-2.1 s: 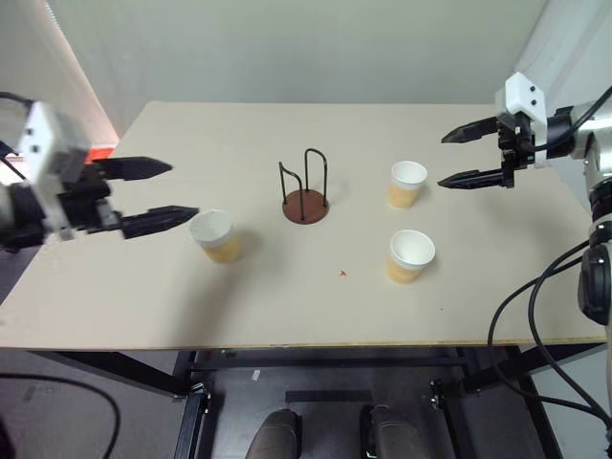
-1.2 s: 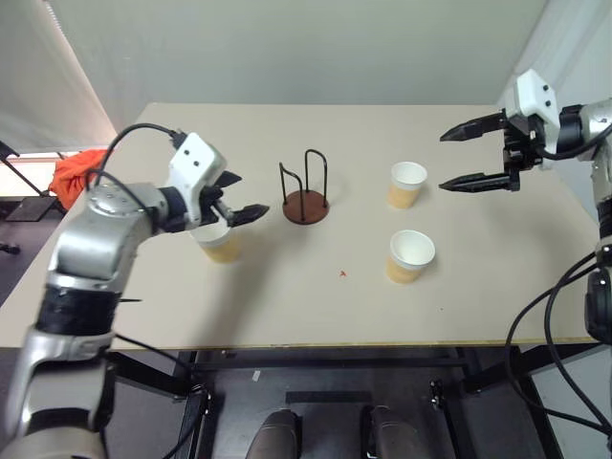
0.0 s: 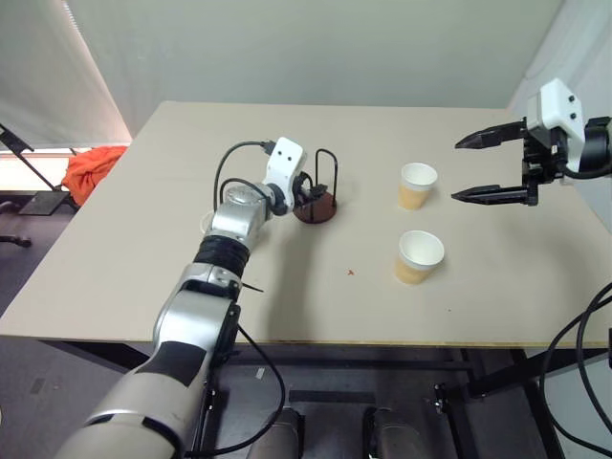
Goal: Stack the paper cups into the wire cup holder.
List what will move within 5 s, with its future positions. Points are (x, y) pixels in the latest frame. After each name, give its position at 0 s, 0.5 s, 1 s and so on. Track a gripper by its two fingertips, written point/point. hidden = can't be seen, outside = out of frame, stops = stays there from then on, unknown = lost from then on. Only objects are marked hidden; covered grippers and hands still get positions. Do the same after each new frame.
wire cup holder with wooden base: (315, 193) (334, 206) (363, 241) (357, 265) (357, 266) (356, 269) (353, 268) (352, 268) (349, 270) (347, 270) (344, 268)
tan and white paper cup: (418, 257) (426, 258) (426, 258) (422, 257) (424, 260) (425, 263) (421, 259) (415, 245) (374, 214) (371, 215) (358, 234)
tan and white paper cup: (226, 234) (233, 230) (234, 230) (234, 232) (233, 233) (230, 234) (226, 235) (224, 237) (219, 239) (215, 241) (214, 240)
left gripper: (308, 176)/(327, 187) (335, 196)/(338, 200) (361, 229)/(366, 233) (358, 253)/(361, 258) (329, 253)/(346, 283) (284, 229)/(305, 271) (287, 218)/(304, 270) (281, 215)/(300, 264) (271, 208)/(291, 257) (269, 212)/(290, 262) (268, 212)/(289, 262)
right gripper: (454, 146)/(450, 196) (459, 139)/(453, 189) (429, 198)/(430, 242) (426, 209)/(429, 254) (425, 221)/(430, 265) (428, 234)/(435, 276) (422, 252)/(430, 289) (416, 252)/(415, 266) (391, 214)/(380, 240) (386, 216)/(378, 241) (372, 203)/(373, 237)

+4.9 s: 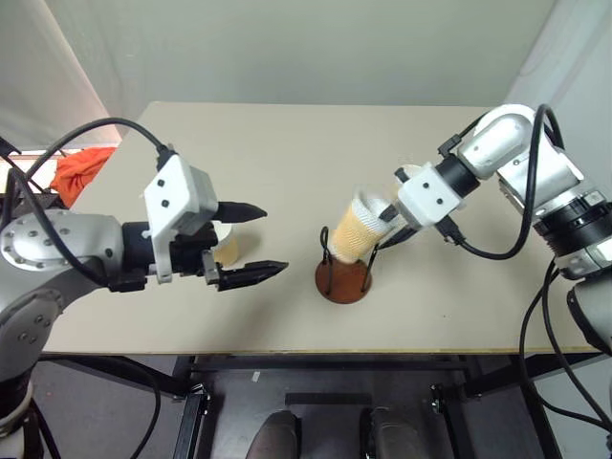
tan and white paper cup: (361, 228) (345, 259) (347, 262) (349, 262) (347, 259) (346, 260) (339, 261) stops
tan and white paper cup: (409, 186) (404, 187) (405, 186) (410, 187) (408, 186) (367, 132) (356, 205) (352, 223) (349, 234) stops
left gripper: (268, 214)/(289, 264) (268, 203)/(291, 252) (275, 170)/(304, 215) (267, 176)/(297, 221) (261, 177)/(294, 223) (177, 159)/(204, 219) (186, 181)/(208, 241) (182, 190)/(205, 247) (180, 194)/(204, 251) (186, 195)/(208, 251) (192, 196)/(213, 251)
right gripper: (379, 217)/(377, 248) (344, 144)/(358, 194) (396, 174)/(397, 192) (400, 189)/(404, 205) (396, 191)/(397, 198) (383, 136)/(380, 147) (379, 208)/(378, 217) (370, 214)/(378, 232) (360, 216)/(385, 249) (368, 219)/(397, 260) (376, 222)/(408, 270)

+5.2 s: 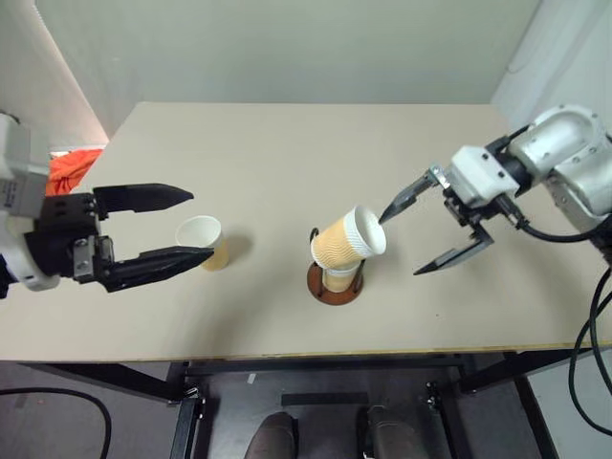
tan and white paper cup: (340, 261) (340, 261) (340, 261) (341, 261) (342, 261) (342, 261) (341, 262) (348, 263) (346, 261) (352, 261) (353, 260)
tan and white paper cup: (349, 237) (353, 216) (360, 190) (357, 207) (349, 231) (343, 251) (342, 256) (349, 256) (347, 254) (353, 254) (354, 253)
tan and white paper cup: (203, 242) (203, 242) (204, 241) (205, 241) (206, 241) (205, 241) (203, 242) (208, 240) (208, 239) (221, 217) (286, 197)
left gripper: (194, 196)/(215, 251) (197, 197)/(218, 250) (197, 195)/(217, 248) (199, 196)/(219, 249) (200, 198)/(221, 250) (191, 201)/(213, 252) (159, 210)/(182, 256) (189, 213)/(198, 259) (205, 232)/(209, 257) (218, 220)/(222, 229) (276, 200)/(280, 209)
right gripper: (379, 223)/(413, 274) (381, 212)/(397, 248) (391, 191)/(387, 211) (385, 202)/(385, 217) (376, 215)/(387, 229) (353, 208)/(373, 231) (288, 149)/(307, 210) (279, 183)/(280, 236) (289, 172)/(286, 225) (346, 176)/(347, 229) (401, 184)/(402, 234)

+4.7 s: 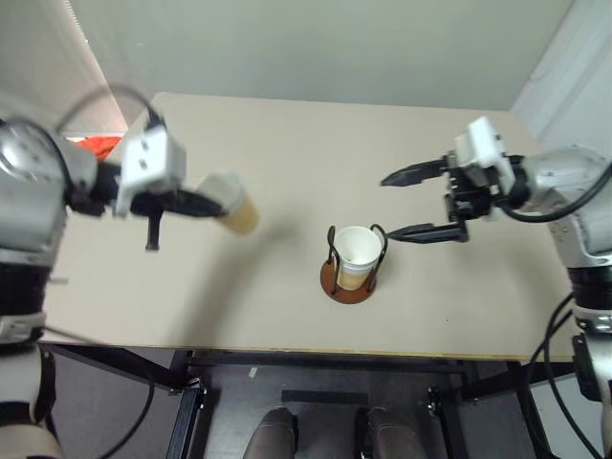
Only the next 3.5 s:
tan and white paper cup: (229, 203) (324, 194) (349, 205) (356, 212) (363, 224) (364, 242) (360, 247) (356, 246)
left gripper: (224, 207)/(228, 213) (311, 195)/(315, 207) (336, 207)/(339, 218) (346, 213)/(347, 225) (353, 219)/(344, 236) (350, 196)/(332, 239) (218, 233)/(230, 280) (146, 253)/(176, 299)
right gripper: (380, 184)/(384, 235) (415, 184)/(414, 233) (448, 192)/(443, 242) (484, 216)/(477, 263) (488, 219)/(479, 263) (462, 207)/(455, 251) (422, 191)/(420, 230) (403, 185)/(404, 222)

